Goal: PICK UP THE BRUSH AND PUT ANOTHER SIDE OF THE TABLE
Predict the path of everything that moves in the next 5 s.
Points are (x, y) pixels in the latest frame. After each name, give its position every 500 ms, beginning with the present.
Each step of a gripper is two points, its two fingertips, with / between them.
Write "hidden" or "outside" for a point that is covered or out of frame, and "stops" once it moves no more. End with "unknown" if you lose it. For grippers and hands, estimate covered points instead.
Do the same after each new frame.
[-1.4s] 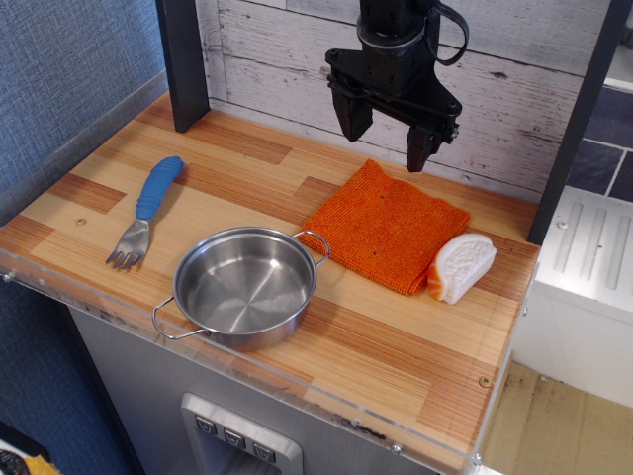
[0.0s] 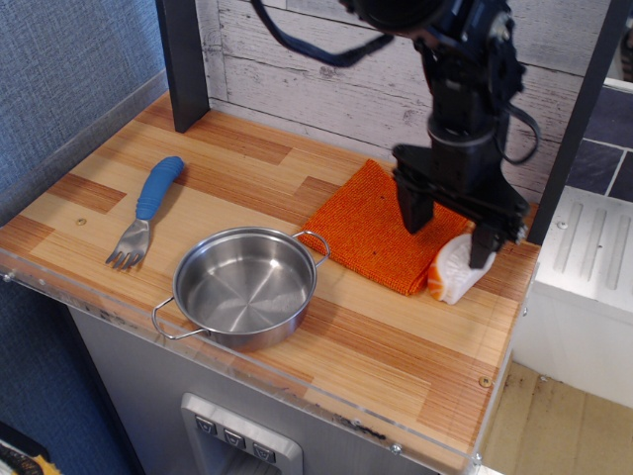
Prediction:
salmon sushi toy: (461, 267) (465, 272) (470, 277) (464, 274) (464, 269) (393, 212) (322, 155) (284, 151) (280, 166) (279, 177) (278, 184)
black robot gripper: (413, 232)/(478, 267) (428, 249)/(489, 285) (442, 266)/(500, 302) (446, 265)/(492, 297) (449, 261)/(493, 292) (378, 208)/(422, 232) (306, 154)/(351, 172) (269, 150)/(312, 166) (260, 164)/(308, 182) (253, 175)/(307, 194) (248, 181)/(307, 202)

